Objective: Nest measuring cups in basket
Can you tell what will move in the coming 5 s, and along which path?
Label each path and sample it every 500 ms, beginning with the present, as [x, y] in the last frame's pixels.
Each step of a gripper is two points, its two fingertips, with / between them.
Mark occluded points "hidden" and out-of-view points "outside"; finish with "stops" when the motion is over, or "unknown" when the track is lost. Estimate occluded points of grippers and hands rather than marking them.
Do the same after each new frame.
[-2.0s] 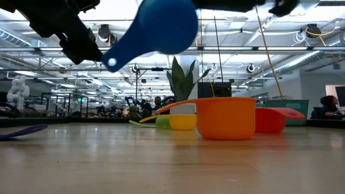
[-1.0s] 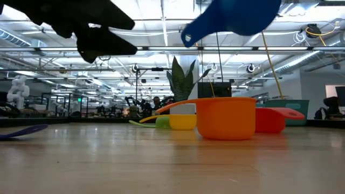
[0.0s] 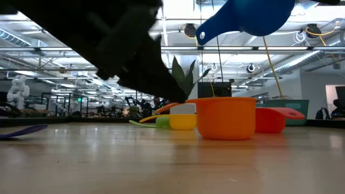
blue measuring cup: [253, 12] [253, 13] [232, 25] [221, 49] [216, 67] [213, 78] [218, 104] [219, 110] stops
robot's left gripper: [169, 95]/[185, 101] [158, 105]/[169, 116] [144, 82]/[149, 89] [145, 53]/[146, 50] [152, 51]/[155, 47] [161, 43]/[164, 36] [161, 43]/[164, 36] [161, 43]/[162, 35] [175, 46]/[175, 41] [193, 65]/[197, 68] [214, 90]/[210, 97]
robot's right gripper: outside outside outside [252, 27]/[252, 27] [250, 43]/[250, 43] [242, 53]/[242, 52] [246, 56]/[242, 49] [243, 54]/[240, 51] [258, 46]/[254, 49] [271, 63]/[265, 66] [281, 63]/[273, 67]

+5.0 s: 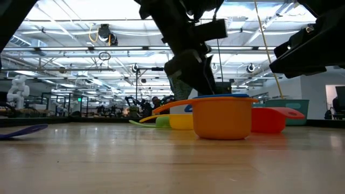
robot's left gripper: [214, 90]/[210, 97] [217, 89]/[211, 97] [207, 107]/[199, 115] [193, 111]/[182, 116] [176, 71]/[175, 70] [169, 74]/[166, 71] [162, 103]/[170, 102] [166, 115]/[172, 113] [168, 113]/[172, 112] [159, 94]/[159, 91] [151, 88]/[149, 86]
robot's right gripper: [281, 63]/[273, 67] [288, 60]/[279, 64] [290, 57]/[281, 61] [290, 57]/[281, 61] [290, 61]/[281, 65] [289, 59]/[280, 63] [289, 59]/[280, 63] [289, 58]/[280, 63] [288, 58]/[279, 62] [269, 33]/[262, 38] [270, 40]/[266, 44]

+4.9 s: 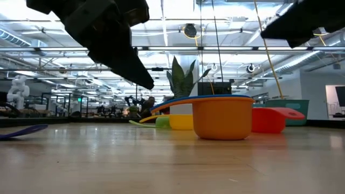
red measuring cup: [270, 119] [270, 119] [270, 119] [270, 119] [269, 119] [268, 118] [264, 99] [241, 67] [214, 61] [216, 71] [218, 81]
robot's left gripper: [153, 88]/[152, 86] [148, 84]/[144, 83] [148, 83]/[144, 82] [155, 76]/[152, 73] [157, 74]/[155, 70] [156, 73]/[153, 70] [157, 73]/[155, 69] [149, 81]/[148, 79] [132, 90]/[132, 90] [132, 88]/[132, 87] [132, 87]/[131, 87]
robot's right gripper: [269, 29]/[264, 34] [280, 72]/[274, 75] [291, 88]/[284, 87] [286, 94]/[278, 93] [281, 105]/[271, 102] [274, 107]/[272, 107] [271, 94]/[271, 94] [239, 39]/[239, 39] [213, 48]/[213, 48] [216, 62]/[216, 62] [215, 62]/[215, 62]

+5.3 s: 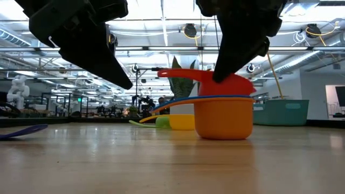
red measuring cup: [219, 87] [218, 93] [217, 100] [216, 106] stops
robot's left gripper: [132, 87]/[131, 87] [132, 87]/[131, 87] [132, 85]/[130, 84] [130, 82]/[127, 80] [123, 78]/[117, 73] [117, 72]/[107, 63] [120, 67]/[110, 55] stops
robot's right gripper: [217, 78]/[218, 78] [215, 77]/[217, 79] [228, 24]/[231, 34] outside outside outside outside outside outside outside outside

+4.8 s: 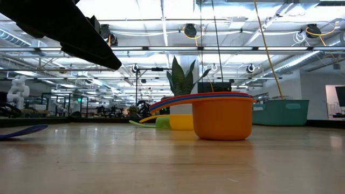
teal measuring cup: hidden hidden hidden [325, 77] [272, 43] [242, 18] [234, 6] [232, 2] stops
robot's left gripper: [121, 67]/[110, 56] [126, 68]/[117, 60] [150, 76]/[151, 76] [166, 74]/[170, 72] [186, 38]/[192, 29] [194, 3]/outside outside outside outside outside outside
robot's right gripper: outside outside outside outside [286, 50]/[286, 50] [261, 30]/[261, 30] [255, 21]/[255, 21] [252, 15]/[252, 15] stops

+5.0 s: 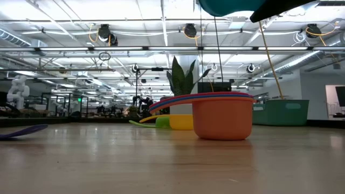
teal measuring cup: [232, 1] [232, 1] [224, 12] [211, 35] [204, 46] [206, 46] [210, 41] [220, 29] [231, 17] [242, 6] [248, 0]
robot's left gripper: outside outside [190, 1]/[190, 1] [179, 22]/[179, 21] [174, 36]/[174, 36] [175, 31]/[175, 31] [177, 27]/[177, 27] [183, 14]/[184, 6] [170, 1]/outside [169, 5]/outside outside
robot's right gripper: [254, 17]/[254, 17] [252, 18]/[251, 18] [258, 23]/[253, 24] [263, 41]/[260, 41] [245, 30]/[244, 30] [220, 49]/[220, 48] [213, 56]/[213, 56] [216, 56]/[216, 56] [235, 43]/[235, 43] outside outside

